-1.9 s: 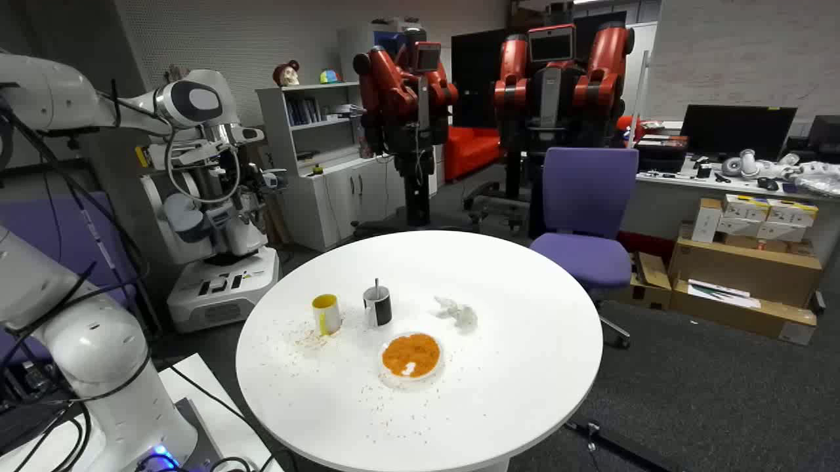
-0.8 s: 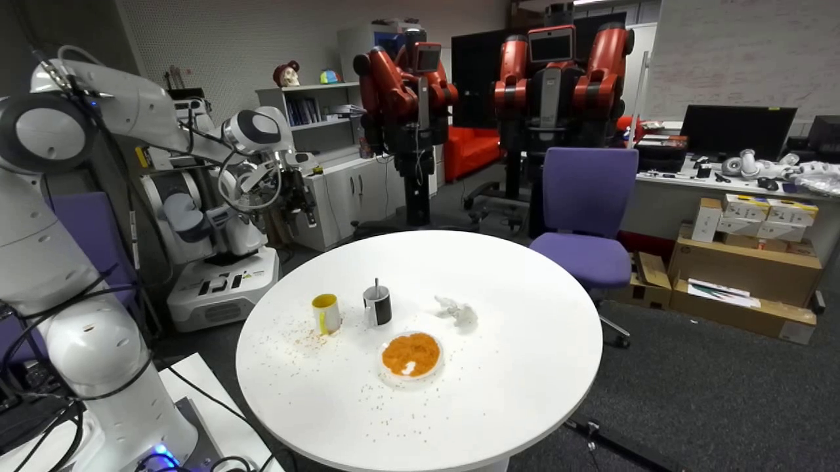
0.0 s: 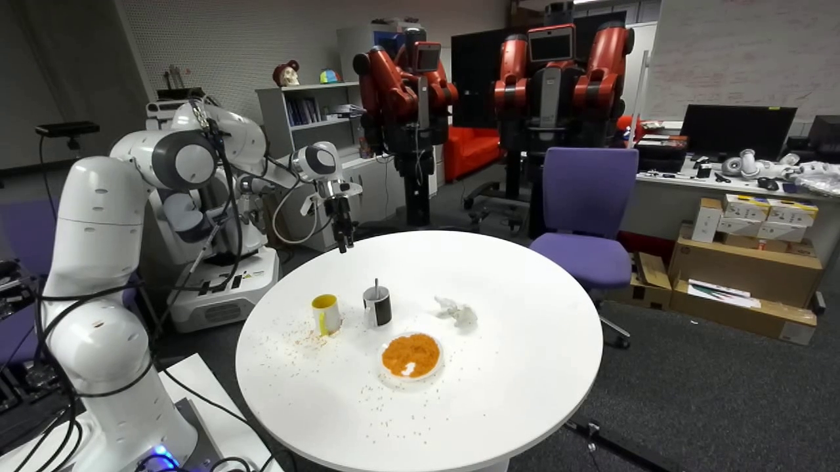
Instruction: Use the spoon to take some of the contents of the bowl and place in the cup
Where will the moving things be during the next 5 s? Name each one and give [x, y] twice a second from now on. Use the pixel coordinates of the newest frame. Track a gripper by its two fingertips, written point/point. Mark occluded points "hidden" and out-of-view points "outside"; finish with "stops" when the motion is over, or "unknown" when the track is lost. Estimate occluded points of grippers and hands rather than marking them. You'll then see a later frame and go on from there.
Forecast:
metal spoon: [377, 300] [377, 300] [377, 300] [377, 300] [377, 300] [377, 300] [377, 300] [376, 300] [373, 292] [366, 267] [358, 243]
gripper: [352, 248]/[345, 253] [371, 262]/[367, 261] [378, 266]/[374, 260] [374, 268]/[373, 262] [375, 280]/[377, 273] [374, 283]/[377, 276] [376, 286]/[378, 282] [377, 285]/[377, 285] [372, 282]/[372, 282] [364, 255]/[364, 255] [357, 229]/[357, 228]

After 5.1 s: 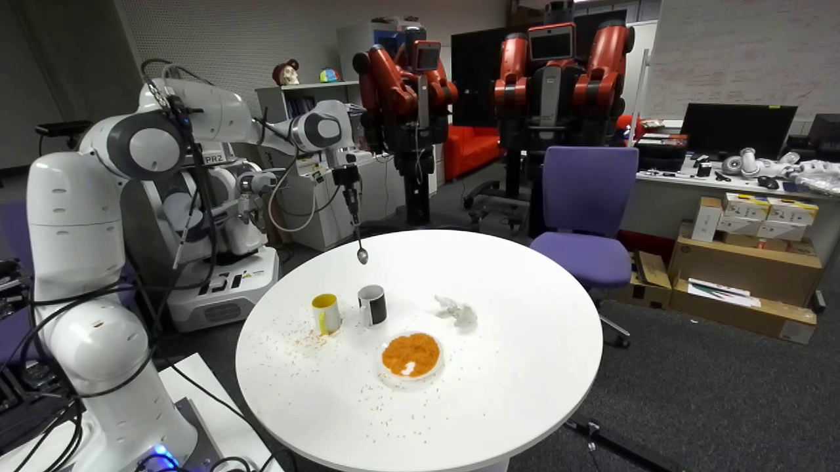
metal spoon: [360, 240] [369, 251] [349, 294] [335, 323] [358, 326] [366, 320] [364, 329] [374, 339] [378, 342] stops
gripper: [358, 226]/[358, 226] [371, 234]/[371, 234] [345, 285]/[344, 285] [331, 306]/[330, 306] [356, 306]/[355, 306] [361, 293]/[360, 294] [360, 304]/[359, 304] [372, 320]/[372, 320] [378, 323]/[378, 323] stops

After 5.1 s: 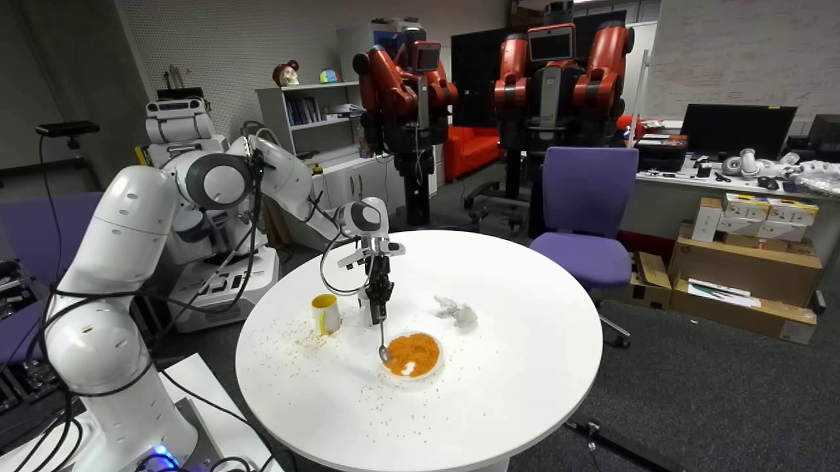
metal spoon: [382, 338] [386, 337] [389, 336] [393, 335] [398, 333] [404, 331] [410, 331] stops
gripper: [383, 318]/[382, 318] [390, 318]/[389, 318] [392, 318]/[392, 318] [393, 318]/[392, 318] [397, 316]/[397, 316] [403, 315]/[402, 315] stops

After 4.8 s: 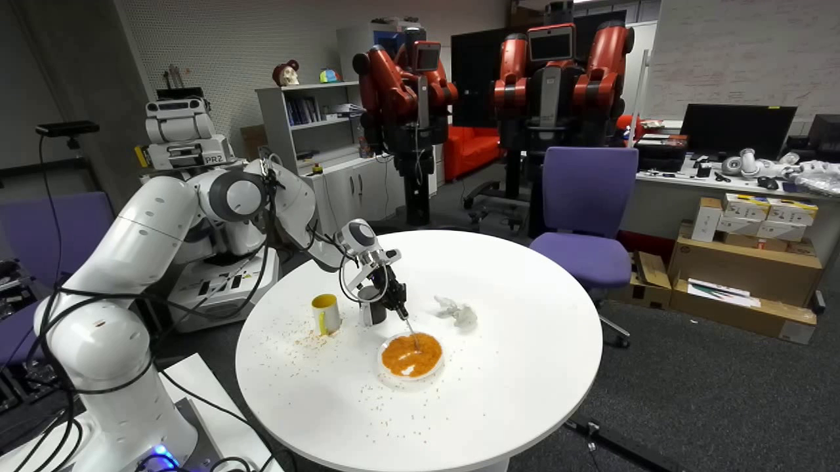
metal spoon: [411, 333] [411, 333] [411, 333] [408, 332] [407, 330] [410, 327] [415, 324] [420, 317] [421, 308] [418, 302] [412, 296]
spoonful of orange lentils: [419, 349] [419, 349] [419, 349] [416, 348] [415, 347] [420, 343] [426, 337] [430, 327] [432, 319] [429, 312] [424, 305]
gripper: [407, 318]/[406, 319] [406, 317]/[406, 318] [406, 317]/[406, 317] [404, 317]/[404, 317] [402, 317]/[402, 317] [404, 312]/[404, 313] [407, 309]/[407, 309] [410, 302]/[410, 302] [410, 294]/[410, 295] [407, 289]/[407, 289] [404, 283]/[404, 284]

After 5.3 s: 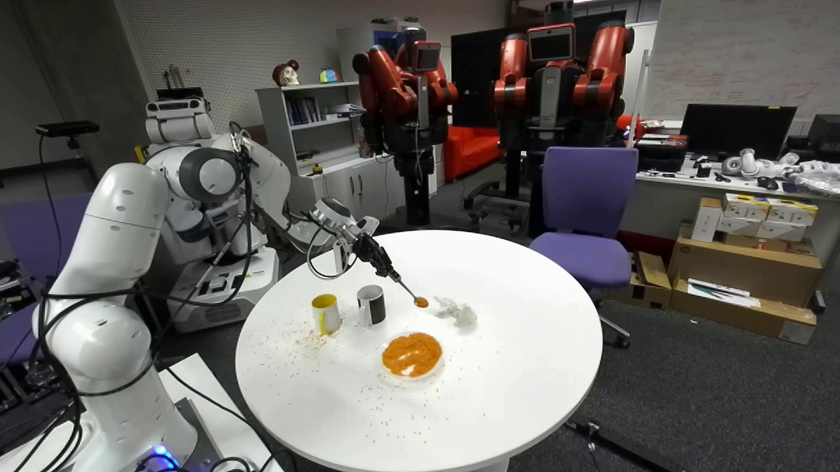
metal spoon: [409, 292] [403, 283] [398, 279] [393, 275] [387, 270] [381, 267] [375, 266] [369, 263] [364, 263] [360, 266] [360, 269]
spoonful of orange lentils: [421, 302] [413, 292] [408, 288] [404, 284] [398, 279] [392, 275] [386, 273] [380, 270] [375, 269] [370, 273] [370, 277]
gripper: [400, 279]/[400, 280] [392, 270]/[392, 271] [388, 267]/[387, 268] [383, 263]/[383, 264] [376, 259]/[376, 259] [370, 256]/[370, 257] [364, 256]/[364, 256] [358, 253]/[358, 254] [353, 253]/[353, 253] [349, 256]/[349, 257] [344, 260]/[344, 260]

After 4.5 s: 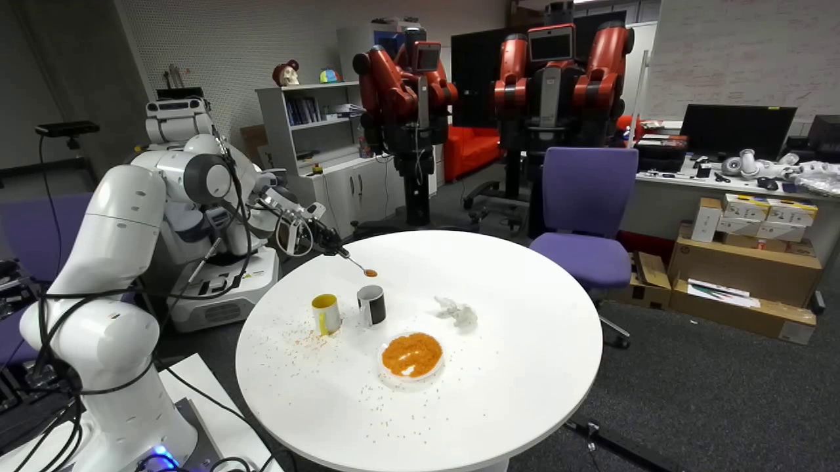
spoonful of orange lentils: [370, 273] [370, 277] [369, 281] [368, 284] [367, 288] [369, 292] hidden hidden hidden hidden hidden

